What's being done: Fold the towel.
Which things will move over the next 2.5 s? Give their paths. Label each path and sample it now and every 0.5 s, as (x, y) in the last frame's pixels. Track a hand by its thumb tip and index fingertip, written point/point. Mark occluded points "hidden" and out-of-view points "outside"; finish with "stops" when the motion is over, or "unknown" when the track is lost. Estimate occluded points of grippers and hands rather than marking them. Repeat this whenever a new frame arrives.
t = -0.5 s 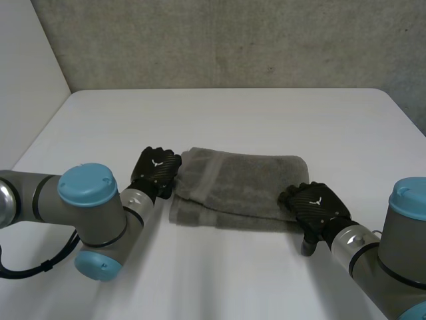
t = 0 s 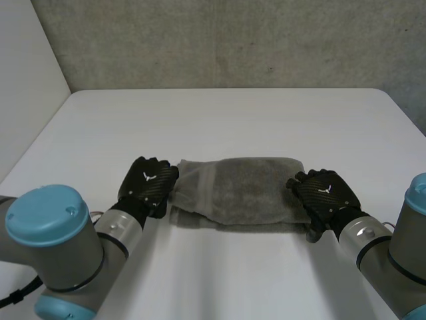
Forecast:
gray towel: (241, 195) (238, 194) (247, 197) (243, 202) (239, 207) (236, 211)
left hand: (164, 207)/(176, 173) (156, 225)/(170, 171) (148, 213)/(154, 160) (168, 218)/(174, 166) (188, 223)/(194, 172) (204, 227)/(210, 177)
right hand: (311, 239)/(290, 185) (313, 229)/(298, 189) (328, 228)/(312, 199) (306, 232)/(289, 194) (285, 237)/(266, 189) (268, 240)/(247, 185)

